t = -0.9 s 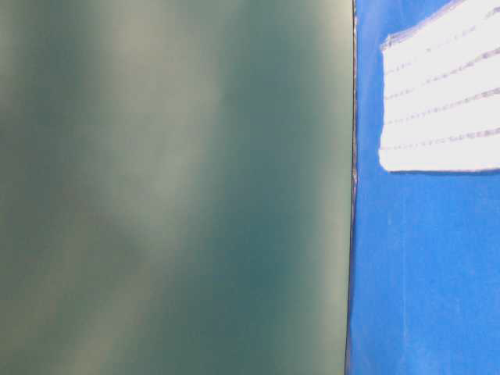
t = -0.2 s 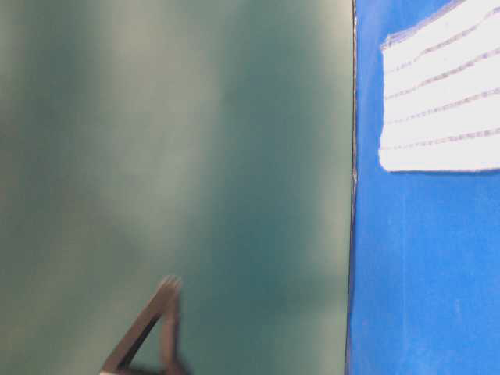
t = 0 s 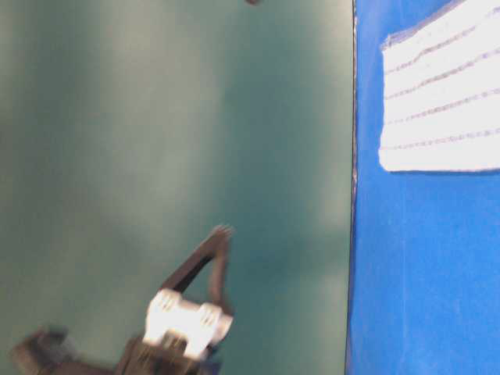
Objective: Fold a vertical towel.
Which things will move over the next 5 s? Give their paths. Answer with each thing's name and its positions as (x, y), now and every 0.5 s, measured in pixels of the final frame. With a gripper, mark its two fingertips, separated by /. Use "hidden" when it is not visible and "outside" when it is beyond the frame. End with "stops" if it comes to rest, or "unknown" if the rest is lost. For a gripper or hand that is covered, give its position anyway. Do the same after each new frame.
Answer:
white towel with blue stripes: (452, 97) (452, 97) (450, 97) (448, 96) (428, 95) (405, 93) (404, 88) (438, 80) (456, 77) (463, 77) (467, 77)
robot's left gripper: (215, 236)/(215, 233) (325, 177)/(338, 148) (376, 165)/(388, 145) (384, 157)/(388, 151) (345, 163)/(348, 158) (290, 153)/(294, 148) (281, 154)/(285, 150) (362, 151)/(368, 149) (483, 147)/(495, 146) outside (474, 137)/outside
robot's right gripper: (261, 4)/(259, 1) (369, 50)/(351, 32) (395, 64)/(379, 46) (390, 60)/(381, 51) (349, 68)/(342, 58) (295, 68)/(289, 57) (258, 24)/(254, 20) outside outside outside outside

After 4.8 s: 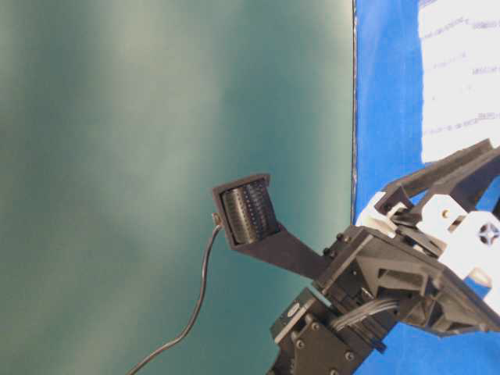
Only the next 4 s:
robot's left gripper: (494, 136)/outside (372, 170)/(405, 178) (179, 270)/(175, 300) outside outside outside stops

